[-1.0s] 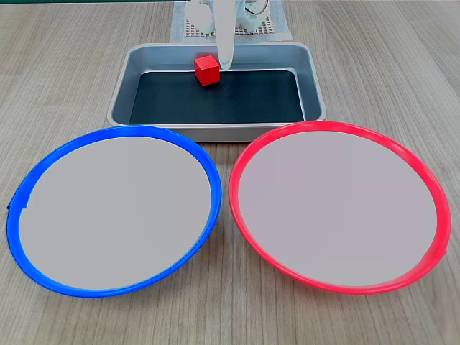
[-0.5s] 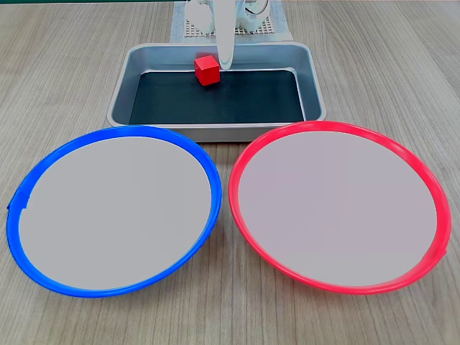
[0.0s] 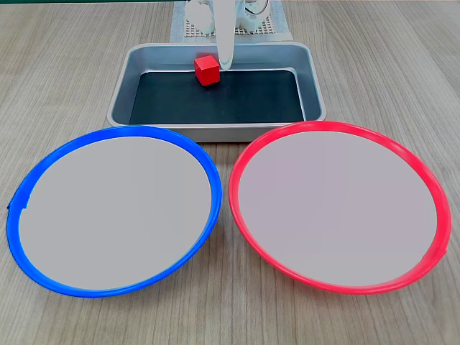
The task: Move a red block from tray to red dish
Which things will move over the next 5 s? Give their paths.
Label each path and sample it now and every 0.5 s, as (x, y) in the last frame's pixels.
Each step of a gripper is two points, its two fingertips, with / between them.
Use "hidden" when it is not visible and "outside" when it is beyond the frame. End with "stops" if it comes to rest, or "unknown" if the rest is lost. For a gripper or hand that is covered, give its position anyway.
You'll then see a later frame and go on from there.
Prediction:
red block: (207, 70) (207, 70) (207, 70) (207, 70) (207, 70) (227, 77) (326, 141) (358, 215) (349, 215) stops
white robot gripper: (225, 66)/(226, 68) (241, 66)/(243, 68) (195, 42)/(224, 43) (183, 52)/(225, 45) (189, 72)/(226, 63) (214, 80)/(241, 78) (304, 137)/(349, 144) (300, 152)/(348, 154) (256, 56)/(258, 59) (236, 64)/(237, 67) (234, 66)/(235, 68)

